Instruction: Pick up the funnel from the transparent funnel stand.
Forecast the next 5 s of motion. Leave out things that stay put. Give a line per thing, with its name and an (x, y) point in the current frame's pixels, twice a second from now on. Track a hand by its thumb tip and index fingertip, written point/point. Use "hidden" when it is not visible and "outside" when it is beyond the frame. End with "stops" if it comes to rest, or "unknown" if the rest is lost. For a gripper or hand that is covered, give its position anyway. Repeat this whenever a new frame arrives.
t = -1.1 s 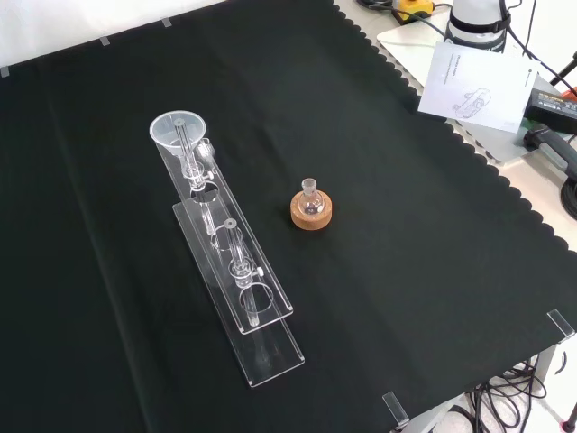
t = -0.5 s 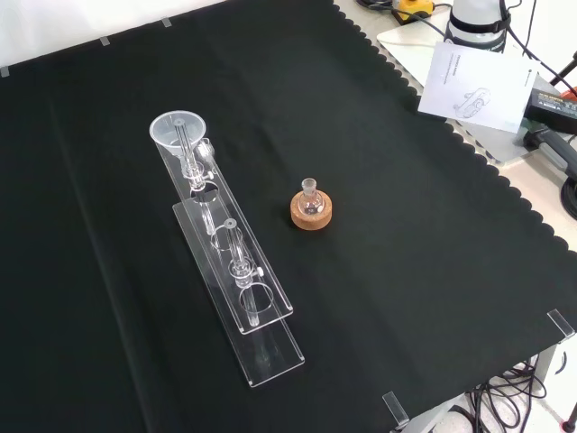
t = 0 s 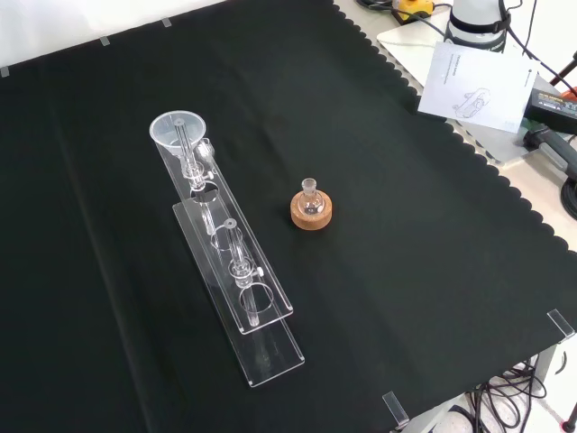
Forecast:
five-fingered robot hand: outside outside (251, 16)/(169, 8) (227, 68)/(142, 51) (222, 100)/(136, 91) (227, 115)/(141, 111) (226, 125)/(141, 125) (224, 134)/(140, 136) (222, 143)/(138, 147) (217, 146)/(140, 149) (212, 148)/(142, 151)

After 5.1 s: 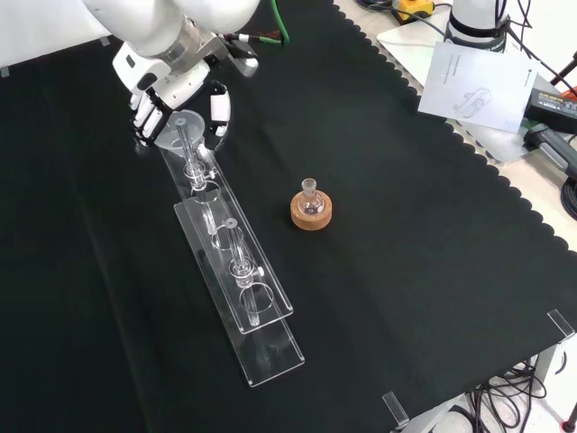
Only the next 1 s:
translucent plastic funnel: (179, 136) (189, 110) (197, 79)
five-fingered robot hand: (211, 149)/(142, 152) (215, 129)/(151, 125) (221, 104)/(157, 92)

